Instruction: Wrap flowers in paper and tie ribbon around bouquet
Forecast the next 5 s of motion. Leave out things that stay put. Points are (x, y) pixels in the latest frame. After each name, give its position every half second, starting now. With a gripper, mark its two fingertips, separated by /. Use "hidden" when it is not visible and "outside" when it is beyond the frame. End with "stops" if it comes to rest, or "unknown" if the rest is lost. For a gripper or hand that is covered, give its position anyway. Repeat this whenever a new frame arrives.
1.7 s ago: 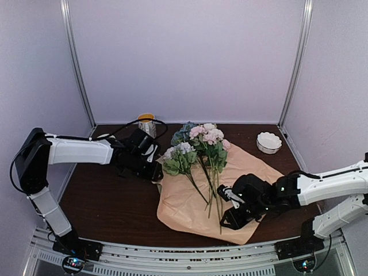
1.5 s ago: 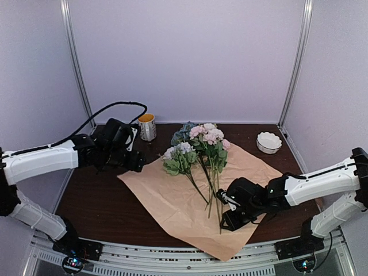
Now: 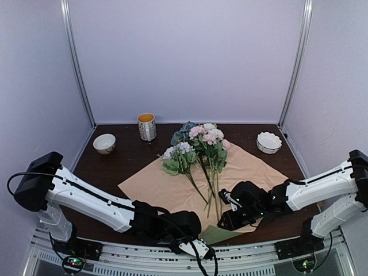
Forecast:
robot's left gripper: (194, 236)/(194, 236) (193, 232)/(193, 232) (193, 232)/(193, 232) (193, 233)/(193, 233) (192, 233)/(192, 233) (189, 228)/(184, 241) (181, 213)/(181, 221) (175, 216)/(175, 223) (191, 223)/(190, 230) (189, 228)/(187, 234) (189, 228)/(187, 234)
robot's right gripper: (218, 226)/(223, 225) (217, 220)/(221, 215) (221, 226)/(224, 217) (221, 228)/(226, 219) (224, 233)/(229, 225) (224, 230)/(225, 229) (223, 223)/(223, 223) (221, 219)/(222, 219) (220, 220)/(220, 220) (226, 203)/(230, 200) (225, 228)/(226, 227)

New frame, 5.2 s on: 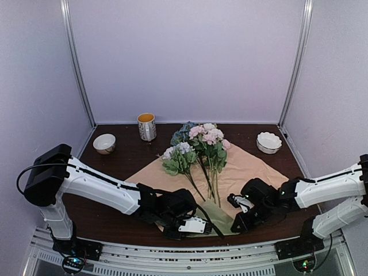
robot's left gripper: (189, 228)/(187, 234) (189, 228)/(187, 235) (188, 228)/(187, 235) (203, 216)/(202, 222) (203, 235)/(202, 238) (180, 234)/(179, 237) (166, 235)/(165, 238) (143, 193)/(151, 198) (144, 211)/(156, 209) (145, 215)/(157, 210) (142, 217)/(154, 210)
robot's right gripper: (232, 230)/(234, 229) (247, 218)/(249, 217) (220, 231)/(221, 231) (221, 232)/(222, 231) (220, 232)/(221, 232) (220, 232)/(221, 232) (220, 231)/(221, 231) (220, 232)/(221, 231) (220, 231)/(221, 230) (205, 226)/(206, 225) (199, 231)/(201, 230)

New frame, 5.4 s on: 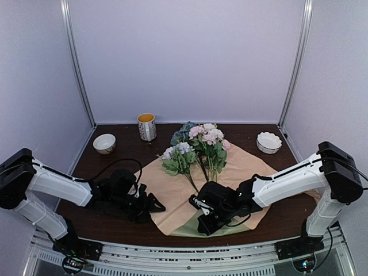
peach and green wrapping paper: (205, 187) (205, 186) (209, 186) (218, 184) stops
robot's left gripper: (155, 218)/(165, 209) (147, 205)/(157, 197) (151, 200)/(151, 199) (171, 185)/(171, 185) (195, 175)/(196, 175) (196, 178)/(196, 178) (196, 180)/(196, 180) (195, 179)/(195, 179) (188, 161)/(199, 167) (221, 221)/(219, 228) (212, 235)/(210, 241)
robot's right gripper: (199, 231)/(200, 230) (198, 231)/(200, 230) (198, 231)/(200, 230) (196, 231)/(198, 230) (197, 232)/(198, 231) (200, 223)/(206, 220) (201, 217)/(209, 215) (203, 214)/(203, 214) (208, 217)/(208, 217) stops

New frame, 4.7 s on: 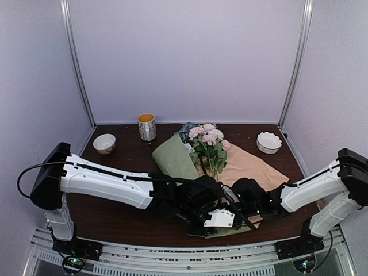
peach and green wrapping paper: (220, 183) (220, 183) (220, 182) (223, 183) (225, 183) (226, 183) (226, 183) (226, 183) (228, 183) (230, 182) (232, 180)
pink flower bunch: (212, 156) (212, 156) (212, 156) (214, 157) (216, 157) (216, 157) (216, 157) (216, 157) (217, 157) (218, 157) (220, 157)
robot's left gripper: (218, 226)/(216, 233) (208, 237)/(206, 242) (209, 237)/(207, 242) (209, 238)/(207, 242) (196, 190)/(198, 197) (174, 138)/(183, 149) (184, 147)/(190, 158) (183, 145)/(189, 157) (188, 155)/(188, 155) (192, 150)/(192, 150) (197, 144)/(197, 144)
robot's right gripper: (209, 217)/(209, 217) (209, 218)/(209, 218) (212, 215)/(212, 215) (222, 221)/(222, 221) (224, 218)/(224, 218) (226, 220)/(226, 220) (226, 220)/(226, 220) (226, 220)/(226, 220) (228, 220)/(228, 220) (232, 219)/(237, 219) (241, 220)/(244, 221)

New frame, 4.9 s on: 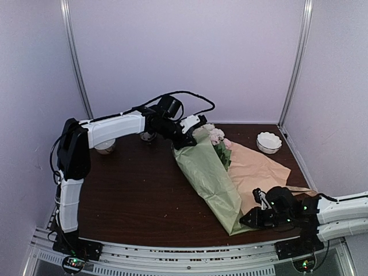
robot's left gripper: (196, 145)/(196, 145) (206, 137)/(206, 137) (206, 148)/(206, 148) (206, 148)/(206, 148) (206, 148)/(206, 148) (204, 146)/(206, 150) (195, 130)/(202, 144) (224, 189)/(224, 199) (230, 212)/(230, 220) (230, 216)/(229, 223) (230, 216)/(229, 224)
robot's right gripper: (241, 221)/(245, 222) (237, 219)/(239, 219) (244, 217)/(249, 218) (238, 206)/(248, 208) (235, 204)/(236, 205) (237, 206)/(238, 206) (237, 210)/(237, 210) (235, 210)/(236, 210) (238, 210)/(239, 210) (263, 180)/(273, 184) (277, 184)/(286, 192)

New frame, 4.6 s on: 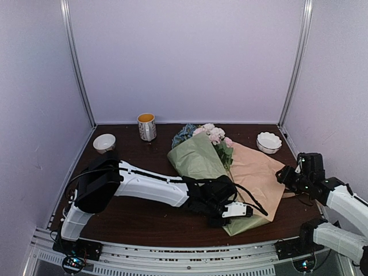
peach and green wrapping paper: (230, 180) (229, 179) (228, 179) (224, 176) (215, 175) (212, 177) (212, 179) (213, 182) stops
pink flower bunch: (221, 156) (221, 156) (221, 156) (219, 156) (215, 156) stops
robot's left gripper: (230, 216)/(229, 224) (230, 216)/(229, 224) (230, 217)/(229, 224) (230, 217)/(229, 224) (230, 216)/(228, 224) (223, 216)/(222, 225) (223, 216)/(222, 225) (221, 210)/(219, 222) (189, 172)/(192, 186) (181, 151)/(189, 160) (185, 147)/(193, 156)
robot's right gripper: (276, 174)/(286, 181) (275, 185)/(281, 190) (278, 182)/(279, 182) (254, 171)/(255, 171) (212, 174)/(213, 174) (205, 178)/(205, 178) (214, 193)/(215, 193) (213, 199)/(213, 199) (214, 202)/(214, 202) (214, 200)/(215, 200) (215, 196)/(216, 196)

